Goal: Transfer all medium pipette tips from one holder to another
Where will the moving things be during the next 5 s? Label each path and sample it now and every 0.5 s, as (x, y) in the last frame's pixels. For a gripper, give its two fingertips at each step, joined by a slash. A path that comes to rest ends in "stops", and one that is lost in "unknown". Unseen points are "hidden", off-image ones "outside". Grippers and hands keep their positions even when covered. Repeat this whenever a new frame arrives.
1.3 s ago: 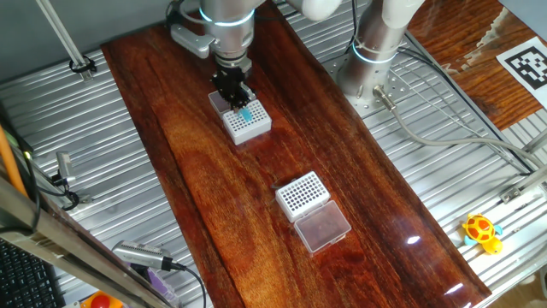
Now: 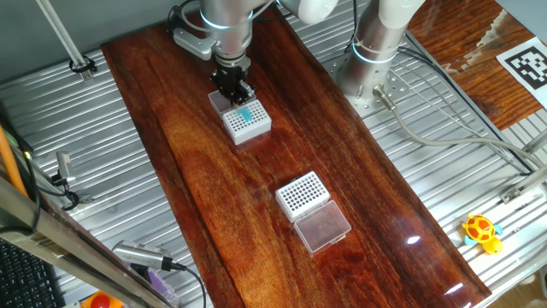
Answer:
gripper: (235, 106)/(233, 105) (236, 107)/(234, 106) (235, 107)/(234, 106) (234, 108)/(233, 107) (235, 110)/(234, 110) (237, 111)/(236, 110) (239, 112)/(237, 111) (242, 114)/(234, 109) (242, 117)/(232, 112) (240, 112)/(236, 110) (253, 119)/(253, 119)

